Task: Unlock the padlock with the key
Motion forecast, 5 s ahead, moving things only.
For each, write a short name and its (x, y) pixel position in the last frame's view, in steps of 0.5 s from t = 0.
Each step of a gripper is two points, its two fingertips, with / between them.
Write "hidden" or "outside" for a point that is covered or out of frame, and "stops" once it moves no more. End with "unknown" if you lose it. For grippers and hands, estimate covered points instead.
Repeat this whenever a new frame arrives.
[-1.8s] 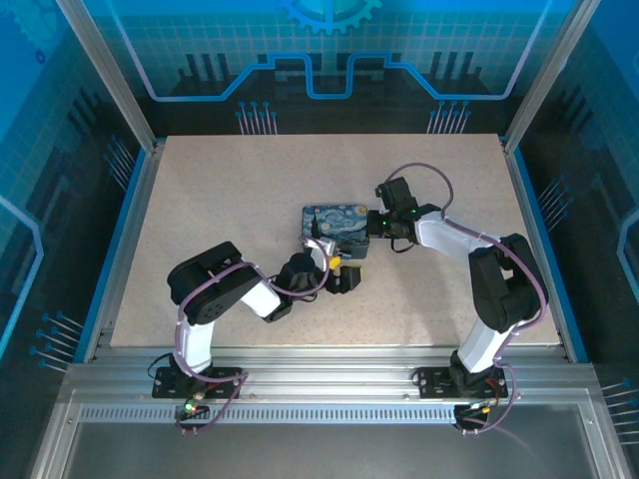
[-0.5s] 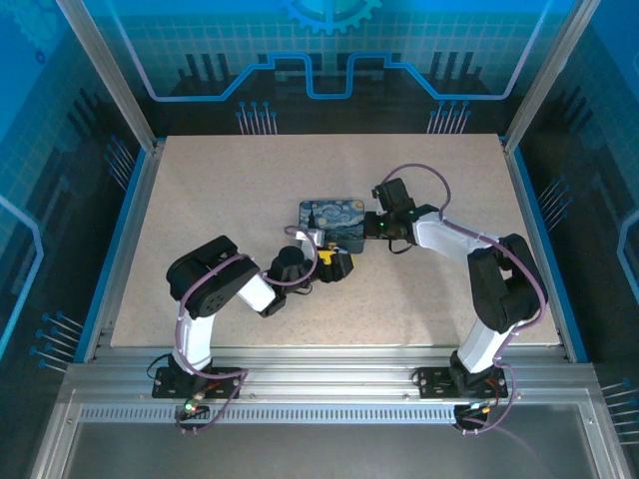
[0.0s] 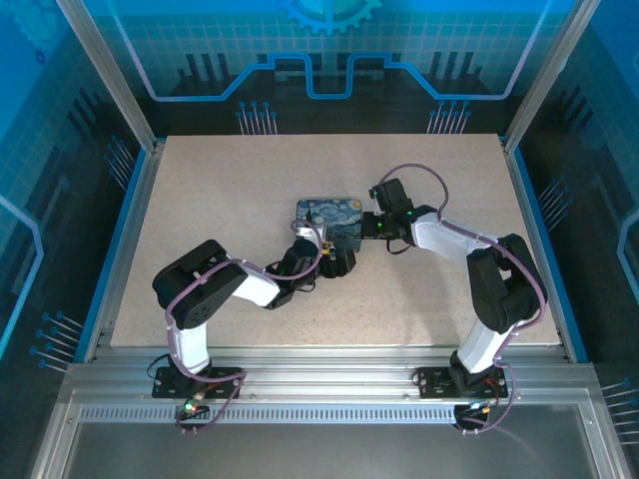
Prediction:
robot's left gripper: (329, 252)/(352, 253) (333, 255)/(347, 256) (333, 254)/(349, 256) (336, 251)/(351, 252) (335, 250)/(344, 250) (333, 251)/(337, 250) (330, 253)/(331, 253) (331, 256)/(333, 255) (334, 254)/(335, 253) (338, 247)/(339, 246) (340, 243)/(341, 242)
robot's right gripper: (367, 227)/(367, 227) (366, 226)/(367, 226) (366, 226)/(366, 226) (366, 226)/(366, 226) (365, 226)/(365, 226) (364, 226)/(365, 227) (364, 229)/(365, 229) (375, 233)/(376, 233) (378, 246)/(379, 246) (374, 252)/(374, 252) (376, 231)/(376, 231)

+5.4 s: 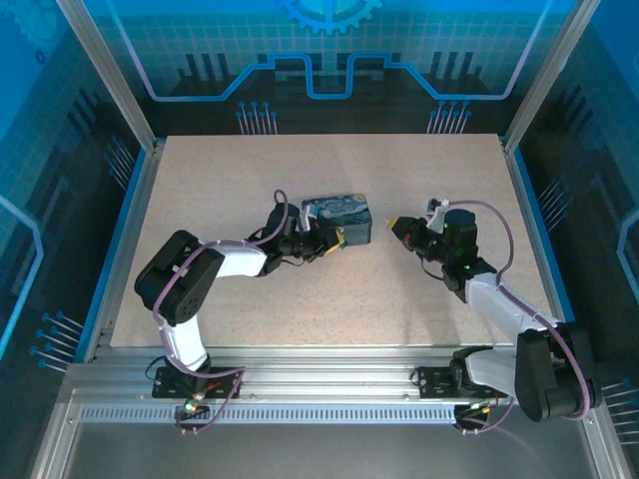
small silver key: (389, 222) (369, 246) (360, 253) (358, 246) (357, 243) stops
robot's right gripper: (391, 223)/(391, 223) (377, 252)/(378, 253) (362, 251)/(362, 251) (360, 246)/(360, 246) (360, 246)/(360, 246) (358, 244)/(359, 245) stops

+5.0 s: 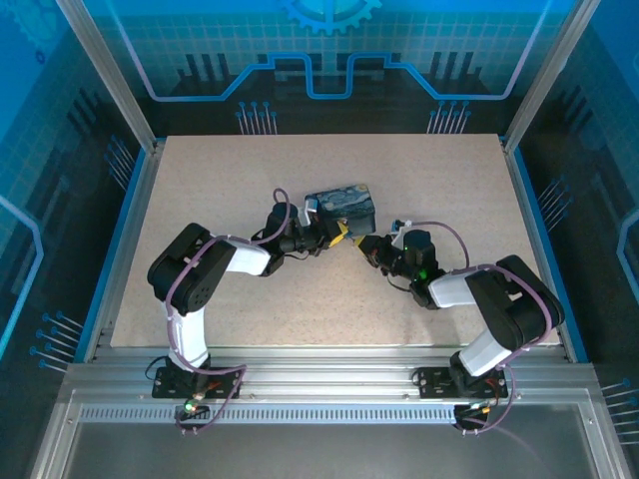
Starry Night tin box: (340, 213) (337, 210) (334, 209) (334, 209) (332, 208) (332, 208) (336, 212) (340, 222) stops
small blue padlock: (346, 234) (344, 231) (342, 229) (342, 230) (340, 230) (340, 230) (342, 236) (342, 246) (342, 249) (341, 249) hidden
small silver key: (353, 239) (350, 237) (347, 236) (346, 235) (345, 235) (345, 235) (345, 243) (346, 253) hidden hidden hidden
robot's left gripper: (345, 232)/(345, 231) (342, 230)/(343, 229) (339, 228)/(339, 227) (339, 229)/(340, 228) (339, 229)/(339, 228) (339, 230)/(339, 229) (339, 235)/(340, 234) (341, 244)/(341, 243) stops
robot's right gripper: (357, 241)/(357, 241) (353, 239)/(353, 239) (348, 237)/(348, 238) (347, 234)/(347, 234) (347, 233)/(347, 234) (346, 234)/(346, 234) (346, 238)/(348, 243) (360, 250)/(366, 255) (353, 255)/(365, 254) (343, 256)/(356, 252) (339, 256)/(352, 251)

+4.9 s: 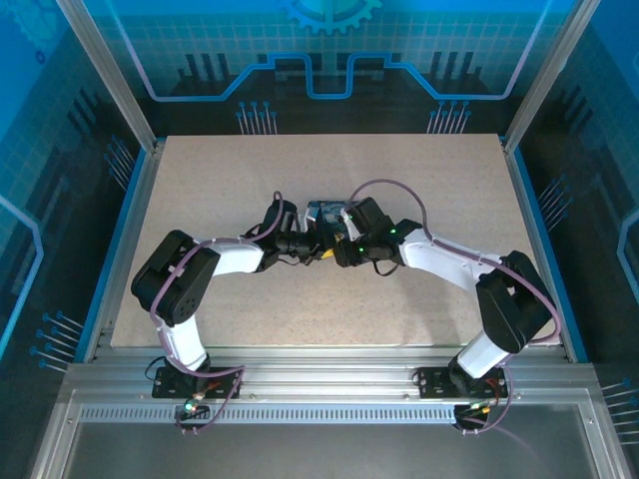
robot's left gripper: (339, 247)/(340, 246) (339, 247)/(340, 246) (338, 248)/(339, 247) (340, 246)/(340, 245) (339, 246)/(340, 245) (338, 248)/(339, 247) (330, 257)/(335, 252) (317, 257)/(328, 247) (297, 262)/(317, 246) (291, 256)/(311, 240) (290, 254)/(309, 238)
robot's right gripper: (340, 255)/(352, 251) (342, 256)/(348, 254) (339, 258)/(347, 254) (341, 256)/(351, 252) (344, 258)/(346, 257) (344, 258)/(345, 258) (344, 270)/(344, 270) (347, 271)/(347, 271) (345, 265)/(345, 265) (340, 272)/(341, 271) (339, 268)/(340, 268)

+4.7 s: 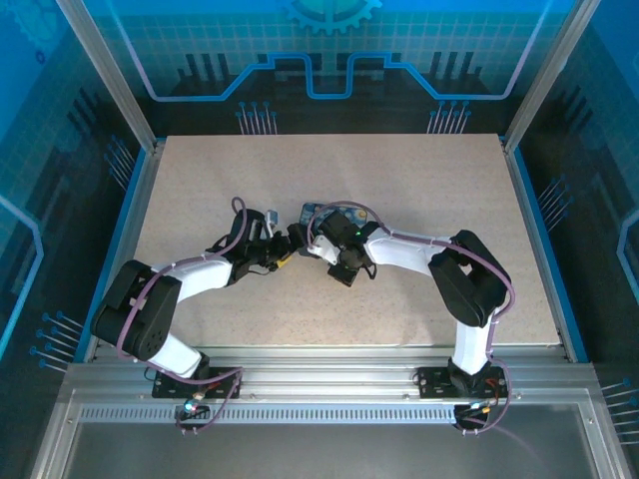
robot's left gripper: (291, 254)/(311, 237) (285, 258)/(305, 241) (278, 265)/(298, 247) (269, 271)/(290, 253) (260, 270)/(284, 253) (259, 254)/(286, 240) (252, 252)/(280, 237) (247, 251)/(273, 233) (235, 239)/(265, 225) (198, 218)/(233, 211) (202, 226)/(236, 222)
robot's right gripper: (340, 271)/(341, 271) (336, 268)/(336, 268) (333, 269)/(333, 268) (331, 262)/(332, 262) (357, 233)/(358, 232) (417, 227)/(418, 227) (418, 243)/(418, 243) (413, 241)/(421, 242) (408, 220)/(443, 223) (420, 221)/(456, 219) (417, 225)/(452, 222)

